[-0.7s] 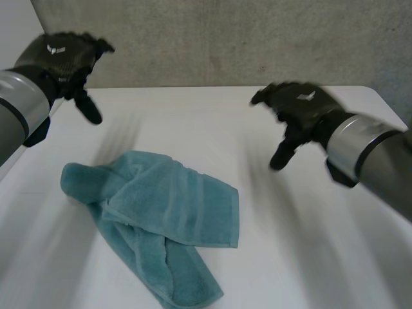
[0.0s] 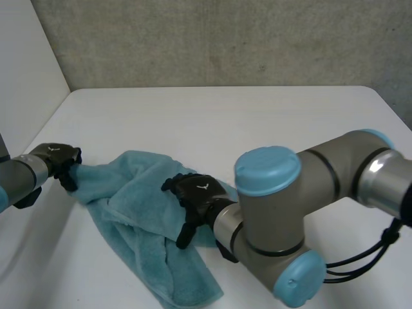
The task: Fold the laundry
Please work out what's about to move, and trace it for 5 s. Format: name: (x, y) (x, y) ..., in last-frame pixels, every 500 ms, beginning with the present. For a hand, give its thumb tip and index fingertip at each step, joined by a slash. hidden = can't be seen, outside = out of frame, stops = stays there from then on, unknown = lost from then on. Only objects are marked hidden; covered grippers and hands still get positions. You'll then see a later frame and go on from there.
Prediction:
teal towel: (156, 216) (173, 210) (190, 204) (205, 204) (186, 212) (175, 212) (180, 205) (196, 201) (215, 203) (215, 166) (213, 124)
left robot hand: (73, 189)/(79, 161) (81, 167)/(87, 145) (90, 145)/(94, 129) (105, 139)/(108, 128) (106, 188)/(114, 146) (64, 205)/(75, 158) (55, 202)/(68, 155) (73, 197)/(89, 152) (112, 187)/(131, 146) (126, 121)/(140, 92) (124, 81)/(129, 68)
right robot hand: (181, 245)/(164, 189) (234, 244)/(206, 189) (288, 242)/(249, 189) (319, 212)/(279, 158) (213, 198)/(181, 153) (169, 222)/(137, 183) (180, 180)/(159, 153) (207, 149)/(195, 131) (229, 163)/(218, 146) (245, 110)/(235, 97) (273, 93)/(260, 74)

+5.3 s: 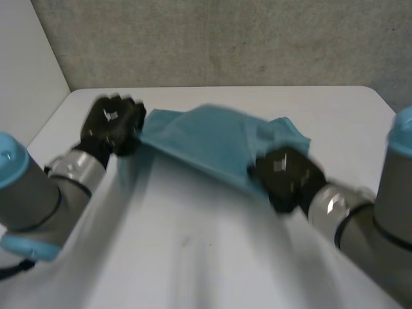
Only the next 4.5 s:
teal towel: (215, 149) (214, 186) (212, 187) (216, 183) (219, 181) (220, 182) (222, 182) (226, 179) (230, 176) (233, 174)
left robot hand: (135, 143)/(140, 131) (135, 200)/(140, 188) (136, 209)/(141, 196) (127, 200)/(132, 188) (123, 195)/(126, 183) (123, 195)/(127, 183) (124, 195)/(127, 182) (124, 198)/(128, 176) (124, 201)/(130, 170) (124, 203)/(131, 167)
right robot hand: (277, 205)/(253, 174) (279, 187)/(244, 135) (265, 181)/(232, 158) (308, 156)/(291, 139) (329, 153)/(322, 140) (317, 183)/(311, 169) (311, 205)/(306, 191) (330, 195)/(326, 182) (349, 186)/(346, 173) (360, 180)/(359, 167)

